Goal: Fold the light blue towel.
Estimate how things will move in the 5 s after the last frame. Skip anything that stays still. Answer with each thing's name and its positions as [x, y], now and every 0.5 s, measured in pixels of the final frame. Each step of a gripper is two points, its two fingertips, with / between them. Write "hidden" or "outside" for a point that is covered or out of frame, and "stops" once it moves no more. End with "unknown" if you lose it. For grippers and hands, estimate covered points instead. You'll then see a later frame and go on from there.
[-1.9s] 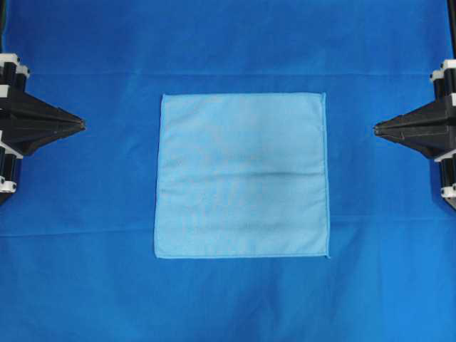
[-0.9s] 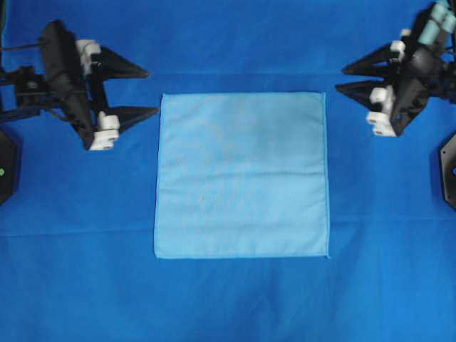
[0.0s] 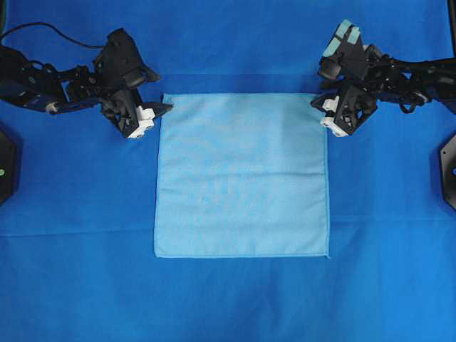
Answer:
light blue towel: [242, 176] [242, 174] [244, 170] [244, 170] [244, 191] [244, 202] [244, 209] stops
robot's left gripper: [159, 74]/[174, 110] [167, 97]/[168, 102] [167, 92]/[169, 98] [164, 90]/[165, 95] [158, 152]/[158, 158] [161, 223]/[160, 229] [166, 236]/[165, 242] [170, 224]/[163, 256] [173, 197]/[167, 237] [176, 169]/[174, 206] [169, 166]/[168, 194]
robot's right gripper: [308, 110]/[323, 80] [313, 102]/[318, 91] [314, 93]/[319, 82] [313, 93]/[319, 82] [311, 150]/[316, 138] [319, 217]/[321, 204] [320, 228]/[322, 215] [316, 234]/[319, 212] [310, 214]/[318, 175] [310, 187]/[322, 150] [311, 183]/[323, 149]

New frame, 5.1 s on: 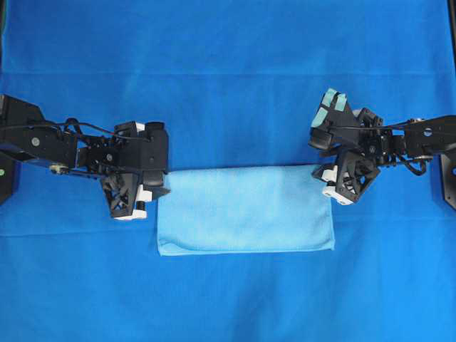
light blue towel: [245, 210] [247, 208] [246, 199] [255, 183] [266, 166] [275, 154] [275, 157] [283, 161] [306, 166] [289, 167] [268, 165]
robot's left gripper: [169, 167]/[168, 192] [166, 177]/[166, 184] [163, 174]/[163, 181] [156, 165]/[156, 172] [176, 192]/[175, 200] [245, 236]/[243, 245] [271, 244]/[269, 252] [305, 252]/[302, 261] [343, 257]/[341, 266] [264, 245]/[263, 253] [243, 242]/[242, 250]
robot's right gripper: [310, 184]/[323, 149] [316, 176]/[320, 165] [322, 166]/[326, 154] [334, 154]/[339, 140] [329, 113]/[335, 100] [292, 62]/[299, 49] [262, 51]/[269, 38] [289, 61]/[297, 48] [319, 70]/[327, 57] [262, 80]/[268, 68] [242, 77]/[247, 64]

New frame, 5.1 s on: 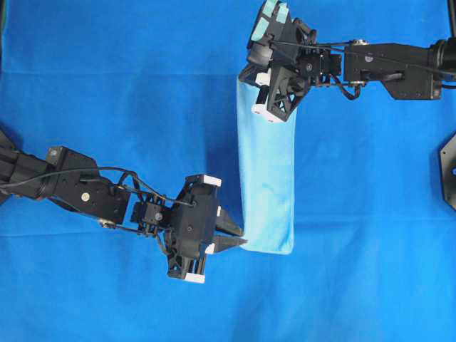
light blue towel: [266, 164] [264, 158] [252, 163] [252, 163] [252, 163] [252, 163] [252, 163] [252, 163] [252, 157] [252, 156] [255, 140]
robot's left gripper: [244, 242]/[242, 250] [246, 232]/[236, 275] [228, 224]/[216, 272] [181, 174]/[170, 225] [121, 133]/[112, 184] [131, 124]/[126, 173] [196, 83]/[205, 123] [215, 67]/[228, 100] [222, 78]/[225, 85] [224, 74]/[226, 80] [225, 55]/[227, 61]
robot's right gripper: [241, 76]/[246, 64] [237, 91]/[252, 52] [242, 102]/[255, 60] [293, 144]/[301, 96] [332, 164]/[332, 116] [326, 147]/[331, 101] [292, 102]/[309, 66] [277, 100]/[295, 68] [282, 91]/[289, 80] [287, 84]/[294, 73] [294, 67]/[301, 55]

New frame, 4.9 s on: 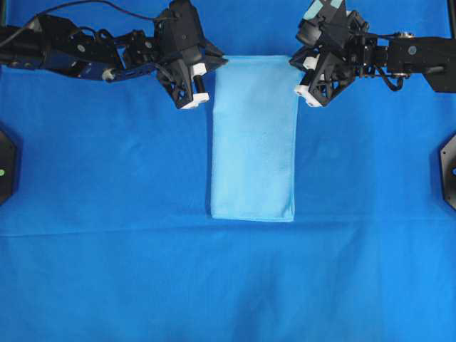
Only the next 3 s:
light blue towel: [254, 138] [255, 146] [254, 172] [253, 175] [253, 178] stops
robot's left gripper: [225, 54]/[227, 60] [229, 80]/[230, 87] [214, 154]/[214, 161] [213, 191]/[212, 197] [212, 201]/[211, 207] [214, 189]/[208, 223] [191, 181]/[184, 215]
robot's right gripper: [294, 67]/[301, 55] [289, 79]/[296, 66] [295, 145]/[301, 131] [296, 178]/[302, 166] [293, 189]/[299, 177] [283, 209]/[296, 174] [297, 212]/[310, 173]

